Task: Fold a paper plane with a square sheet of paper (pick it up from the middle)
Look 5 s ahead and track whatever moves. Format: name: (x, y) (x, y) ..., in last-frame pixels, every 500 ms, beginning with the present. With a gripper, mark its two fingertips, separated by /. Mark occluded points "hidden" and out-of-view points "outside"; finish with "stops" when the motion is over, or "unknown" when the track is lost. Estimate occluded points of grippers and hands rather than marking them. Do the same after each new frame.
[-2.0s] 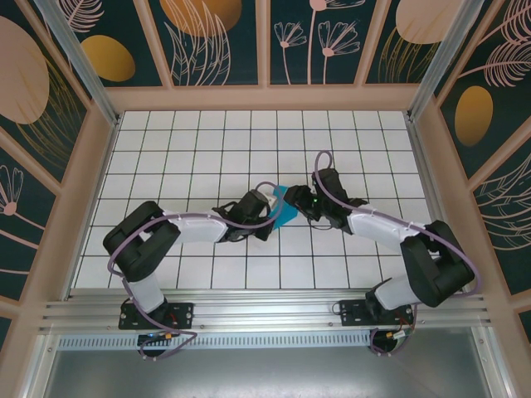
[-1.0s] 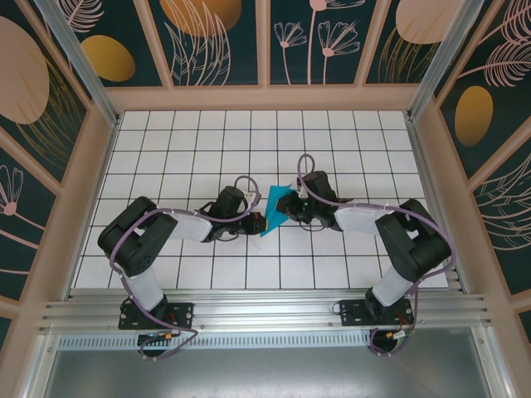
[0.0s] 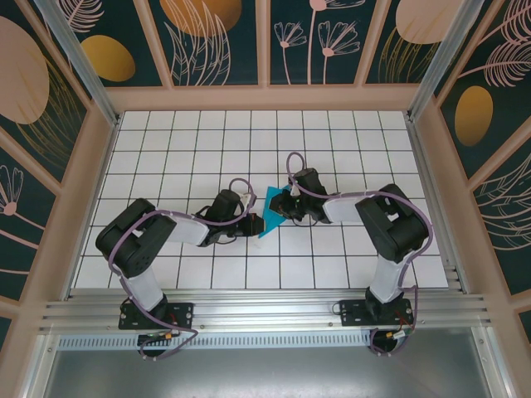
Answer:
robot's left gripper: (264, 226)/(265, 226) (264, 226)/(265, 226) (264, 225)/(264, 225) (264, 225)/(264, 225) (263, 226)/(265, 225) (261, 226)/(263, 225) (261, 228)/(261, 228) (259, 232)/(259, 232) (265, 216)/(267, 215) (268, 222)/(271, 221) (266, 228)/(268, 227)

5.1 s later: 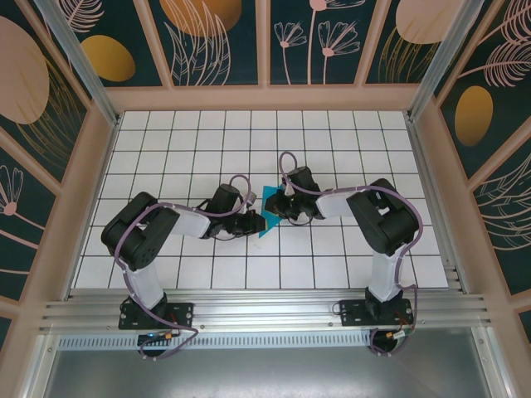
robot's left gripper: (265, 228)/(267, 228) (263, 230)/(264, 230) (262, 222)/(264, 221) (267, 230)/(269, 229) (263, 236)/(264, 235) (265, 216)/(266, 216) (266, 222)/(268, 221) stops
robot's right gripper: (265, 208)/(269, 210) (265, 208)/(268, 210) (265, 208)/(268, 210) (265, 208)/(268, 210) (265, 208)/(268, 210) (265, 208)/(268, 210) (265, 208)/(268, 210) (265, 207)/(268, 209) (267, 201)/(268, 202) (266, 208)/(267, 208) (271, 197)/(272, 198)

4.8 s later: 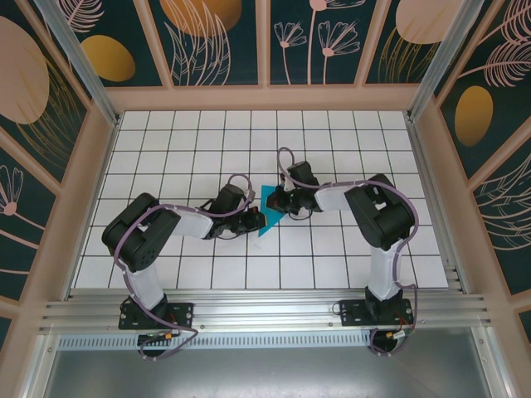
robot's left gripper: (264, 224)/(264, 223) (264, 224)/(264, 224) (264, 224)/(264, 224) (264, 224)/(265, 224) (264, 223)/(265, 223) (265, 207)/(267, 207) (270, 217)/(273, 216) (263, 225)/(265, 224) (264, 224)/(267, 223) (261, 234)/(263, 233) (267, 217)/(269, 216)
robot's right gripper: (268, 205)/(268, 205) (275, 192)/(276, 192) (282, 179)/(284, 180) (284, 173)/(285, 174) (272, 200)/(272, 201) stops

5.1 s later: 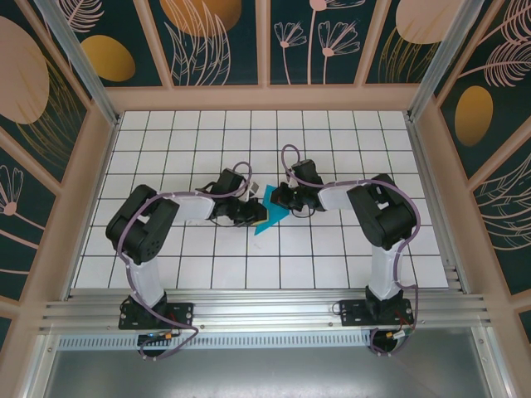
blue folded paper: (274, 207) (274, 207) (273, 207) (275, 213) (278, 217) stops
robot's left gripper: (266, 220)/(268, 219) (261, 230)/(263, 229) (254, 233)/(257, 232) (248, 209)/(251, 208) (247, 206)/(250, 205) (263, 211)/(268, 210) (269, 213)/(273, 213) (268, 217)/(272, 217) stops
robot's right gripper: (272, 200)/(273, 201) (272, 200)/(273, 201) (271, 200)/(273, 201) (270, 205)/(272, 205) (274, 210)/(277, 210) (288, 208)/(295, 210) (291, 218)/(299, 223) (287, 219)/(295, 224) (285, 218)/(293, 223) stops

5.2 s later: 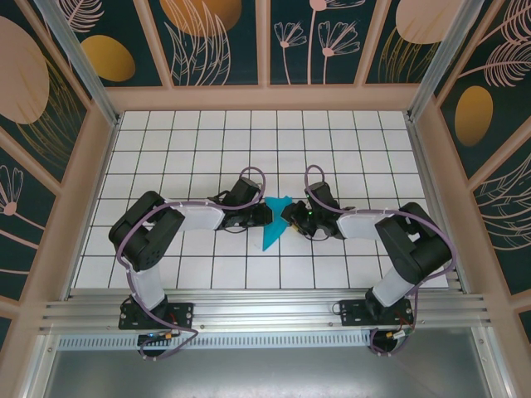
robot's left gripper: (267, 218)/(271, 218) (268, 219)/(272, 219) (268, 220)/(272, 219) (268, 220)/(271, 219) (265, 218)/(270, 216) (237, 197)/(245, 194) (199, 201)/(211, 194) (196, 206)/(209, 198) (217, 204)/(233, 197) (231, 205)/(245, 198) (238, 207)/(252, 200)
robot's right gripper: (283, 216)/(290, 222) (279, 210)/(287, 217) (276, 210)/(284, 215) (274, 208)/(279, 211) (277, 213)/(278, 213) (292, 188)/(293, 188) (288, 203)/(290, 203) (254, 209)/(273, 206) (292, 202)/(300, 204) (275, 218)/(276, 218) (278, 218)/(279, 219)

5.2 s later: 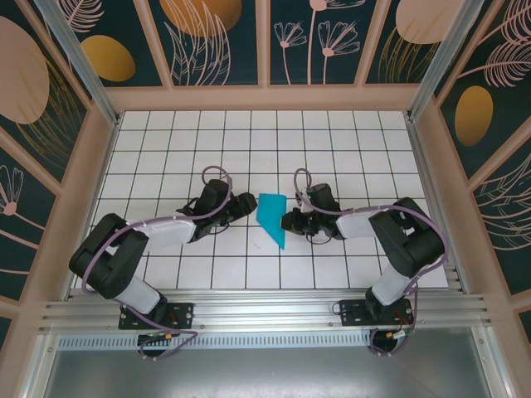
robot's left gripper: (240, 208)/(254, 202) (248, 211)/(261, 204) (257, 216)/(267, 209) (268, 213)/(271, 210) (268, 211)/(268, 211) stops
robot's right gripper: (281, 224)/(282, 225) (283, 223)/(285, 224) (283, 223)/(285, 224) (282, 223)/(284, 224) (285, 216)/(292, 219) (276, 235)/(286, 229) (274, 234)/(282, 227) (274, 232)/(283, 225) (279, 233)/(289, 226) (284, 231)/(295, 225) (285, 230)/(297, 225)

